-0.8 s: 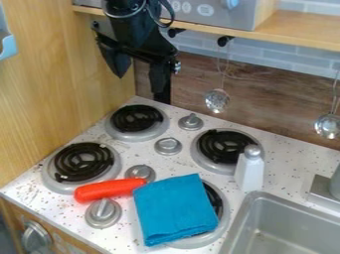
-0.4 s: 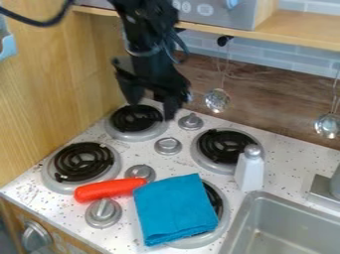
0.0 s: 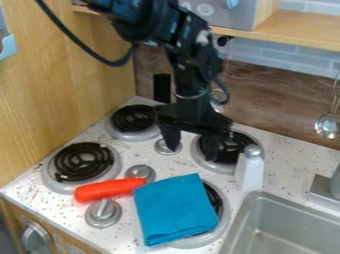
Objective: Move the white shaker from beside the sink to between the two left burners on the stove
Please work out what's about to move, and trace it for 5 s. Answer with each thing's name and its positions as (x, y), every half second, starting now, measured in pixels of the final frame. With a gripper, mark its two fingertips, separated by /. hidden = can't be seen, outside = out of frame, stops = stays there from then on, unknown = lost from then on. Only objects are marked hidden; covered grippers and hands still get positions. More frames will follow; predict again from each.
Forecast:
white shaker with silver cap: (250, 170) (250, 170) (250, 170) (249, 170) (247, 172) (225, 164) (204, 156) (164, 144) (150, 139) (143, 134) (134, 135)
black robot gripper: (173, 151)/(210, 161) (208, 155)/(245, 157) (230, 162)/(267, 158) (230, 166)/(265, 162) (234, 170)/(258, 168) (211, 162)/(236, 160) (189, 154)/(215, 152) (150, 143)/(173, 139) (137, 139)/(159, 135) (131, 134)/(152, 129) (122, 134)/(143, 129)

